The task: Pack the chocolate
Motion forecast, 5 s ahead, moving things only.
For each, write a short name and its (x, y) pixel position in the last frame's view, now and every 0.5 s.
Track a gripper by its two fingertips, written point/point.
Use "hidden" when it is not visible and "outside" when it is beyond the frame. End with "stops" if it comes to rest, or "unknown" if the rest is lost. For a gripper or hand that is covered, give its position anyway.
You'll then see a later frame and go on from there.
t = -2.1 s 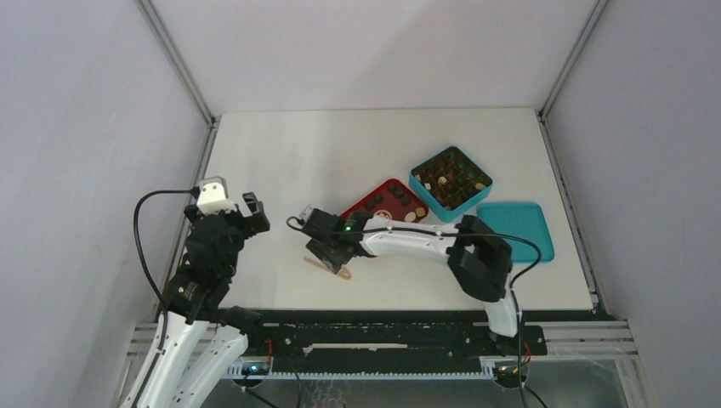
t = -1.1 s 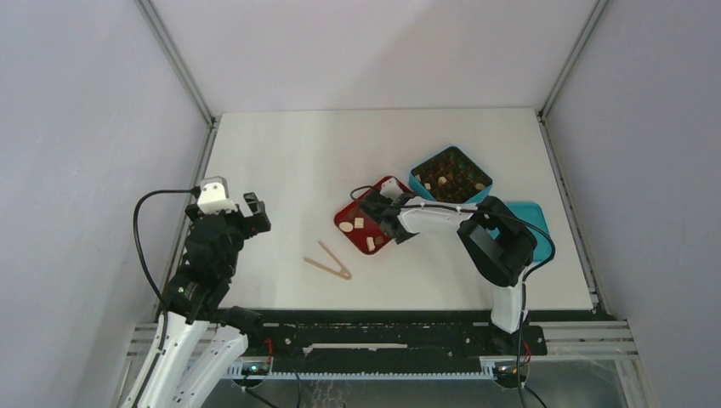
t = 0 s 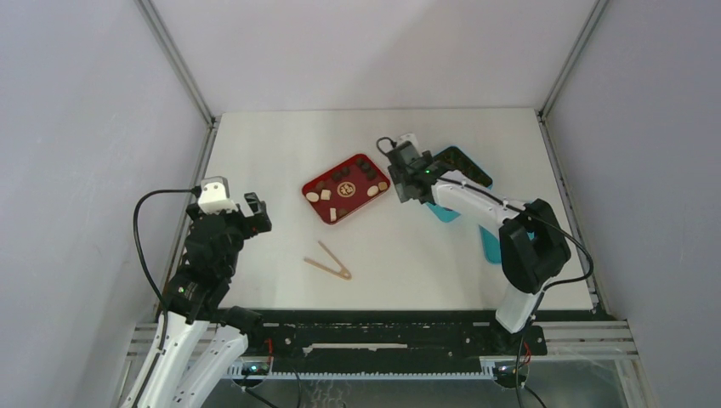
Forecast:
teal chocolate box: (451, 184) (451, 186) (434, 199) (409, 219) stops
teal lid: (515, 232) (515, 232) (515, 232) (515, 232) (515, 232) (515, 232) (515, 232) (514, 234) (507, 235) (487, 222) (446, 197)
robot's left gripper: (226, 209)/(262, 202) (226, 209)/(263, 202) (227, 209)/(263, 202) (227, 209)/(263, 202) (231, 204)/(265, 196) (228, 200)/(263, 198) (239, 199)/(274, 199) (242, 198)/(276, 200) (252, 199)/(285, 200) (272, 197)/(299, 194) (301, 192)/(323, 186)
robot's right gripper: (410, 191)/(430, 183) (412, 202)/(431, 195) (391, 217)/(408, 208) (373, 236)/(389, 224) (440, 206)/(461, 204) (466, 229)/(484, 232) (473, 233)/(488, 238) (476, 236)/(486, 239) (477, 231)/(477, 231) (456, 210)/(456, 210) (415, 209)/(415, 209)

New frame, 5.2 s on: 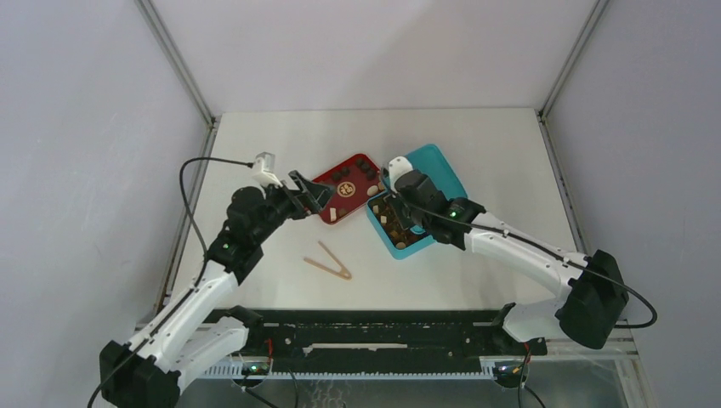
teal lid: (430, 187) (401, 181) (384, 176) (380, 172) (377, 167) (382, 167) (380, 181) (396, 170) (412, 166) (410, 172) (403, 177)
robot's left gripper: (313, 192)/(334, 187) (339, 190)/(356, 186) (355, 190)/(365, 186) (357, 187)/(358, 187) (353, 176)/(355, 177) (361, 178)/(363, 180) (375, 183)/(377, 185) (379, 186)/(388, 195) (355, 180)/(379, 199) (334, 174)/(364, 186) (343, 182)/(364, 184)
robot's right gripper: (400, 208)/(400, 208) (372, 209)/(372, 209) (365, 212)/(365, 212) (365, 212)/(367, 209) (387, 181)/(414, 171) (404, 156)/(426, 165) (392, 162)/(405, 174) (402, 168)/(402, 168) (433, 161)/(434, 162) (425, 173)/(425, 173) (421, 180)/(421, 180)

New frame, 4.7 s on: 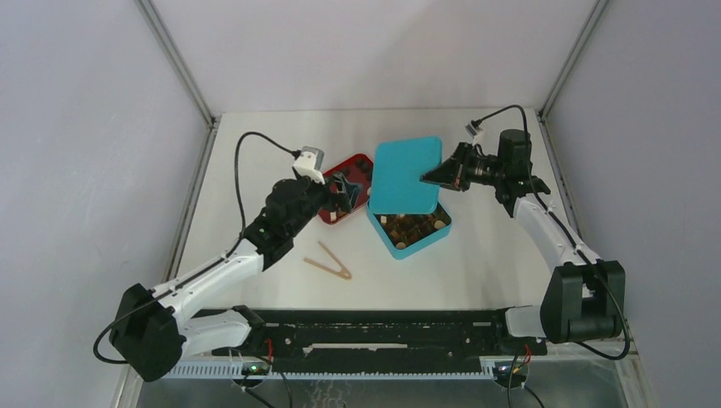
teal chocolate box: (409, 219) (409, 219) (409, 219) (409, 219) (409, 219) (403, 220) (395, 223) (390, 225) stops
teal lid: (406, 176) (400, 177) (392, 179) (391, 184) (385, 188) (380, 194) (378, 200) (381, 207) (389, 215) stops
robot's left gripper: (334, 178)/(361, 184) (350, 184)/(365, 184) (362, 181)/(367, 183) (365, 183)/(366, 183) (359, 191)/(360, 190) (356, 197)/(356, 197) (349, 202)/(350, 201) (358, 212)/(359, 211) (367, 214)/(368, 213) stops
robot's right gripper: (423, 177)/(423, 177) (418, 180)/(418, 180) (412, 182)/(412, 182) (421, 176)/(424, 177) (437, 178)/(451, 186) (431, 205)/(447, 215) (413, 212)/(427, 222) (441, 199)/(456, 211) (424, 205)/(438, 216) (413, 207)/(425, 216) (409, 208)/(420, 215)

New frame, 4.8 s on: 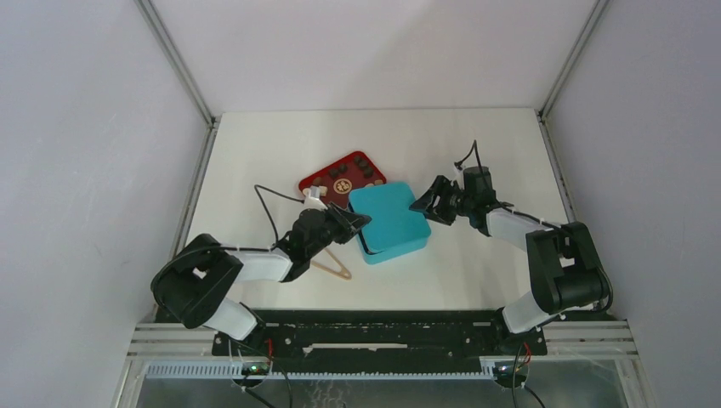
teal chocolate box: (390, 225) (384, 228) (382, 230) (380, 230) (376, 231) (382, 227) (388, 222) stops
teal lid: (390, 218) (382, 218) (380, 222) (379, 224) (375, 225) (382, 220) (388, 216) stops
robot's left gripper: (368, 219)/(369, 217) (357, 223)/(365, 214) (349, 231)/(361, 223) (337, 238)/(354, 229) (341, 240)/(353, 233) (351, 234)/(356, 231) (358, 229)/(363, 226) (359, 231)/(364, 227) (359, 231)/(365, 227) (346, 212)/(359, 205) (344, 193)/(359, 188)
robot's right gripper: (410, 207)/(422, 214) (405, 209)/(415, 214) (405, 212)/(413, 216) (405, 215)/(413, 218) (402, 221)/(410, 222) (407, 217)/(413, 218) (414, 211)/(422, 213) (424, 213)/(433, 216) (426, 227)/(429, 228) (428, 223)/(436, 227) (425, 221)/(435, 227)

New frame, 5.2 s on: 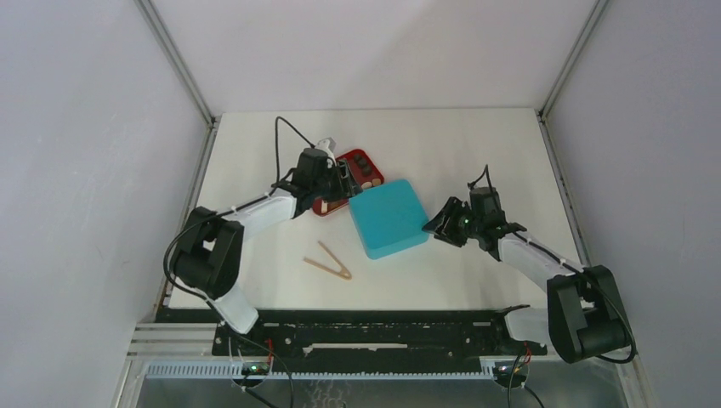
robot's left gripper: (346, 192)/(361, 189) (349, 201)/(362, 198) (368, 232)/(380, 232) (351, 200)/(368, 198) (362, 202)/(377, 201) (372, 235)/(384, 235) (361, 226)/(375, 222) (366, 231)/(379, 224) (372, 235)/(382, 230) stops
robot's right gripper: (424, 228)/(434, 234) (423, 225)/(432, 231) (437, 210)/(446, 217) (437, 211)/(448, 220) (423, 219)/(434, 228) (420, 196)/(432, 203) (428, 191)/(442, 198) (420, 231)/(432, 243) (415, 228)/(425, 240) (420, 214)/(430, 226) (398, 225)/(408, 236)

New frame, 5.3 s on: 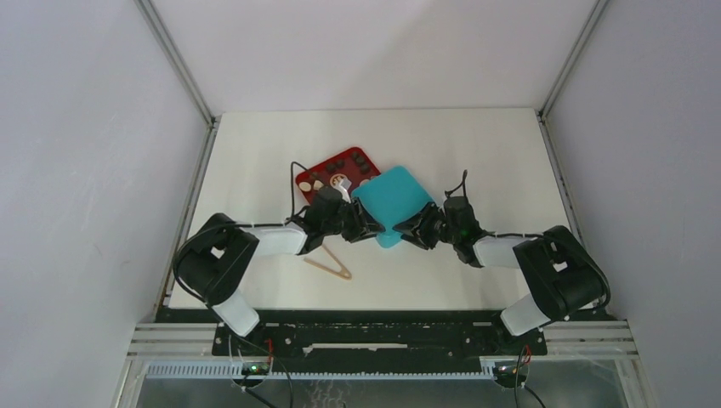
robot's left gripper: (378, 233)/(385, 229) (381, 231)/(390, 226) (382, 228)/(390, 222) (384, 231)/(391, 226) (387, 225)/(391, 221) (381, 229)/(389, 223) (343, 210)/(360, 202) (285, 210)/(312, 198) (273, 216)/(303, 205) (265, 216)/(296, 207) (228, 215)/(262, 204)
robot's right gripper: (395, 229)/(401, 235) (403, 218)/(408, 224) (399, 216)/(406, 224) (393, 225)/(398, 230) (394, 221)/(398, 226) (399, 226)/(407, 230) (406, 215)/(408, 215) (399, 218)/(399, 218) (396, 226)/(396, 226) (402, 221)/(402, 221) (452, 191)/(468, 193)

